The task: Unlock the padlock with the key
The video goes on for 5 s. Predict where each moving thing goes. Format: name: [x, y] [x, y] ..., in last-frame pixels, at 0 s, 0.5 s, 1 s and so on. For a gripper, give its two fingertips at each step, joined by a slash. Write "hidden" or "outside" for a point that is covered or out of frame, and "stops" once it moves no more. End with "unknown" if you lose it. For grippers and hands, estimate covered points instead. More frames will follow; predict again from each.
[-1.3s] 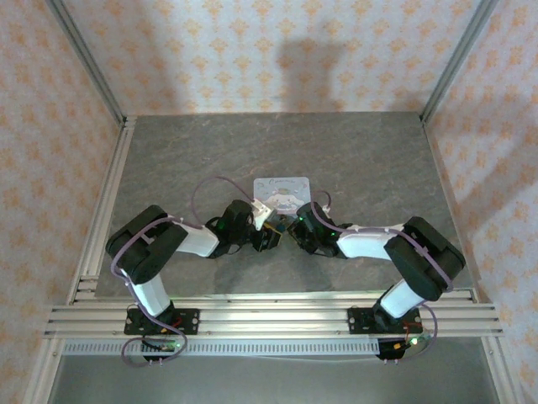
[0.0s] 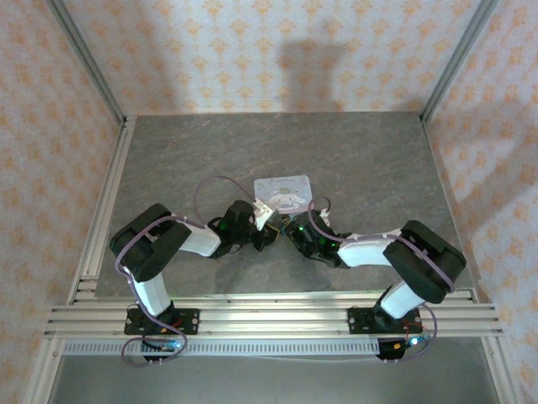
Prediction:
small blue padlock: [282, 225] [280, 224] [281, 223] [285, 219] [290, 216] [288, 221] [266, 247] [263, 257] stops
small silver keys: hidden hidden hidden [282, 231] [287, 226] [285, 229] [263, 259] [260, 268] stops
robot's left gripper: [277, 231]/[279, 232] [279, 232]/[280, 233] [278, 230]/[279, 231] [273, 234]/[274, 235] [271, 232]/[272, 233] [256, 221]/[260, 224] [216, 211]/[237, 218] [200, 218]/[225, 223] [180, 202]/[211, 201] [158, 195]/[189, 193] [163, 193]/[192, 191]
robot's right gripper: [288, 229]/[292, 234] [283, 226]/[289, 232] [284, 227]/[284, 228] [288, 227]/[288, 228] [291, 222]/[291, 222] [297, 220]/[298, 221] [271, 250]/[271, 250] [266, 257]/[277, 260] [300, 209]/[330, 215] [375, 191]/[406, 202] [377, 194]/[406, 206]

